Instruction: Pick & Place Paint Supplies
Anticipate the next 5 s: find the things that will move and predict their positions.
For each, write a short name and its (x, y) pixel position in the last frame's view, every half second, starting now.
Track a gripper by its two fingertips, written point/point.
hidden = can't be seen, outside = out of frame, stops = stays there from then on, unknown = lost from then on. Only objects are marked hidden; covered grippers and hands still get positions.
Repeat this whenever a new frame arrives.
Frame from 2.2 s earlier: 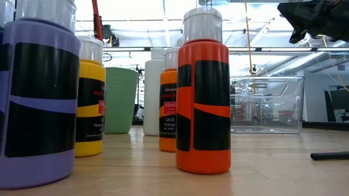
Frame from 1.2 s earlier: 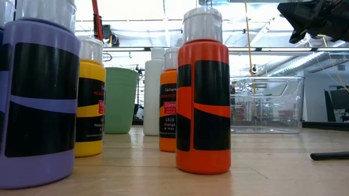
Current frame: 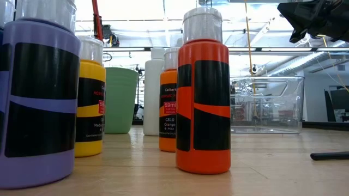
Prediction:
black robot gripper: (291, 41)/(278, 7) (291, 41)/(278, 7) (291, 41)/(278, 7) (288, 34)/(276, 5) (285, 26)/(273, 2) (286, 20)/(274, 0) (300, 21)/(286, 2) outside outside outside outside

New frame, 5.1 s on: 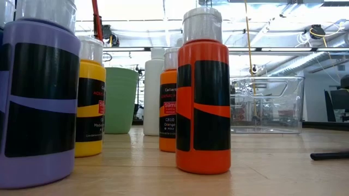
black paintbrush with orange bristles: hidden (326, 137) (302, 76) (269, 12) hidden (170, 29) (161, 39) (148, 52) (137, 64) (133, 79) (126, 95)
black robot gripper: outside outside outside (258, 25)/(262, 24) (210, 25)/(215, 27) (187, 31)/(191, 32) (173, 36)/(176, 37) (161, 42)/(164, 43) (150, 48)/(153, 49) (147, 54)/(155, 55) (146, 53)/(161, 56)

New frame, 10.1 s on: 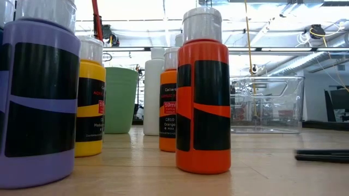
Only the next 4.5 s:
black paintbrush with orange bristles: hidden hidden hidden hidden (141, 9) (134, 46) (129, 66) (127, 82) (126, 89) (126, 94)
black-handled art tool: (323, 158) (312, 152) (300, 145) (291, 140) stops
black-handled art tool: (324, 152) (327, 152) (330, 152) stops
black robot gripper: outside outside outside outside outside (143, 28)/(146, 29) (140, 40)/(144, 41) (137, 56)/(141, 57) (133, 57)/(137, 58) outside

